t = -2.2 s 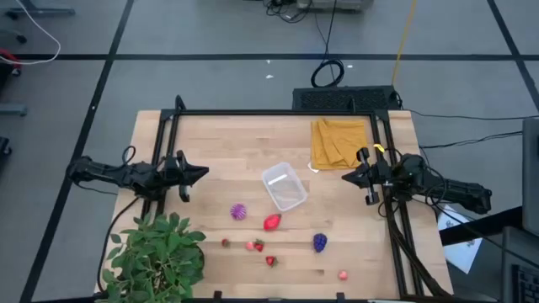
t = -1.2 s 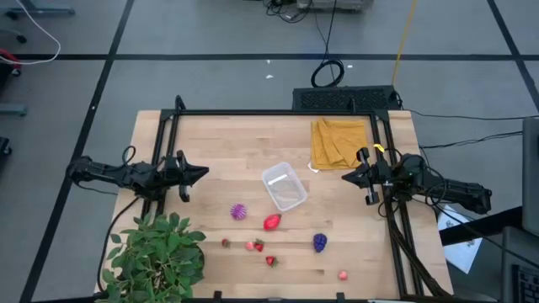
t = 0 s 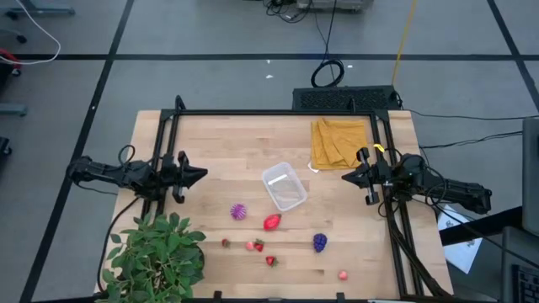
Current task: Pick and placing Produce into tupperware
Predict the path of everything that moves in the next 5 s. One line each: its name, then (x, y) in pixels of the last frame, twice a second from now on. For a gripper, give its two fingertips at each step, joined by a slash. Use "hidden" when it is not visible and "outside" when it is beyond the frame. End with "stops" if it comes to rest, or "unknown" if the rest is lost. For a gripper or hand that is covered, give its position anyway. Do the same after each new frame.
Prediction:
robot's left gripper: (209, 172)/(209, 173) (209, 168)/(209, 169) (207, 157)/(207, 158) (217, 155)/(218, 156) (226, 147)/(227, 148) (233, 162)/(234, 163) (233, 176)/(233, 177) (234, 183)/(233, 184) (233, 187)/(233, 189) (236, 185)/(235, 194) (238, 194)/(234, 206)
robot's right gripper: (342, 178)/(342, 178) (347, 175)/(347, 175) (354, 159)/(354, 159) stops

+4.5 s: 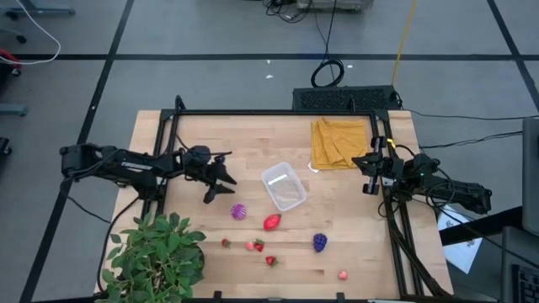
purple striped toy onion: (238, 212) (238, 212) (238, 212) (250, 207) (254, 207) (253, 209) (253, 209) (253, 209) (256, 207) (261, 204) (263, 203)
robot's left gripper: (236, 185)/(235, 194) (238, 194)/(234, 206) (239, 195)/(234, 209) (240, 199)/(235, 213) (244, 197)/(239, 211) (245, 196)/(240, 210) (247, 193)/(243, 209) (248, 196)/(244, 212) (254, 196)/(250, 212) (256, 196)/(253, 212) (257, 193)/(254, 209)

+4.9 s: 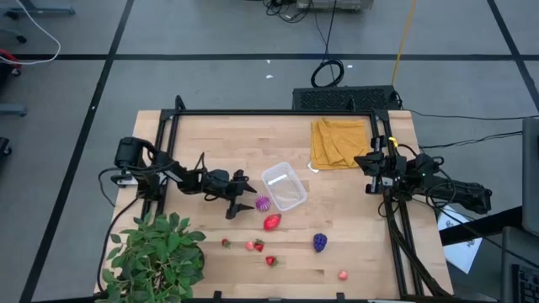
robot's left gripper: (257, 194)/(254, 209) (257, 191)/(255, 207) (260, 191)/(259, 206) (261, 192)/(261, 207) (261, 191)/(262, 207) (261, 193)/(262, 209) (264, 194)/(265, 209) (269, 197)/(269, 213) (267, 198)/(268, 213) (262, 196)/(264, 211) (263, 194)/(265, 210)

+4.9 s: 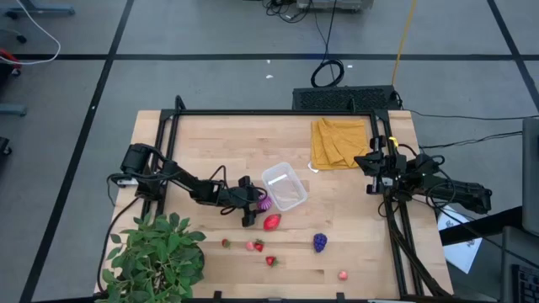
purple striped toy onion: (264, 203) (264, 202) (264, 203) (262, 200) (257, 194) (261, 180) (265, 164) (269, 159) (274, 163) (281, 174) (280, 178)
robot's left gripper: (263, 194)/(265, 210) (264, 194)/(266, 209) (264, 196)/(266, 209) (260, 194)/(263, 207) (255, 187)/(259, 201) (262, 172)/(266, 186) (266, 158)/(270, 173) (269, 153)/(271, 166) (275, 160)/(274, 173) (282, 170)/(280, 183) (280, 172)/(278, 185)

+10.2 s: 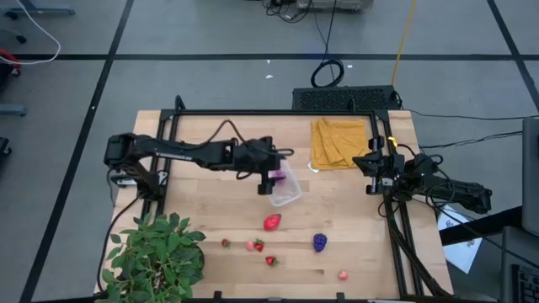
robot's left gripper: (285, 158)/(285, 176) (274, 144)/(276, 163) (242, 136)/(247, 153) (237, 151)/(241, 168) stops
robot's right gripper: (352, 160)/(352, 160) (352, 160)/(352, 160) (353, 161)/(353, 161) (352, 162)/(352, 162) (352, 170)/(352, 170) (352, 173)/(352, 173) (339, 184)/(339, 184) (330, 207)/(328, 204) (326, 217)/(320, 206) (327, 232)/(320, 221) (327, 233)/(320, 222)

